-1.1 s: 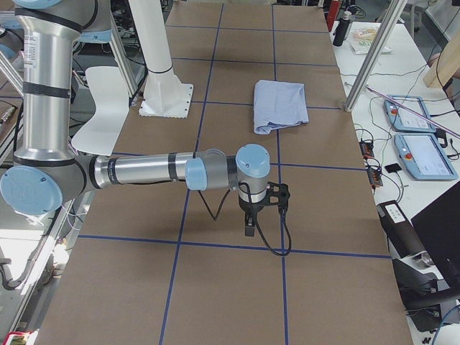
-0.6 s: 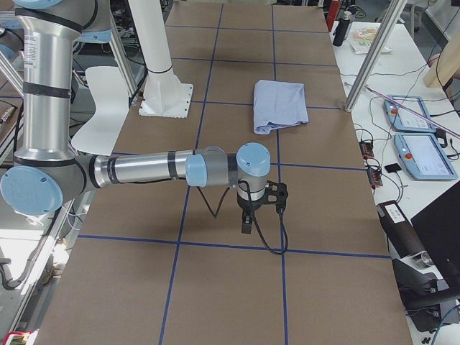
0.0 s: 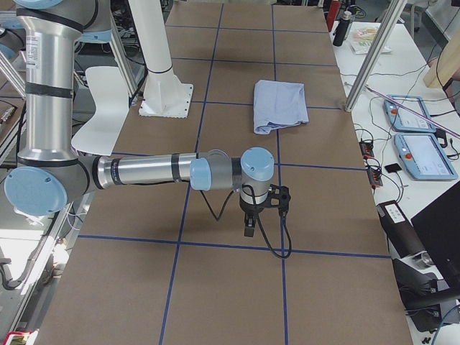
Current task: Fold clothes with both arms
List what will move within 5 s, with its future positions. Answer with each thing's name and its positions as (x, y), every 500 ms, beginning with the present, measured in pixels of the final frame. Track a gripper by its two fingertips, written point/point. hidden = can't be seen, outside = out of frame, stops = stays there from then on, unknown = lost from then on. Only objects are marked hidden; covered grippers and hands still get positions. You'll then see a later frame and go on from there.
robot's right gripper: (251, 209)/(248, 233) (249, 208)/(250, 232) (250, 205)/(251, 228) (250, 202)/(250, 225) (249, 199)/(249, 223) stops

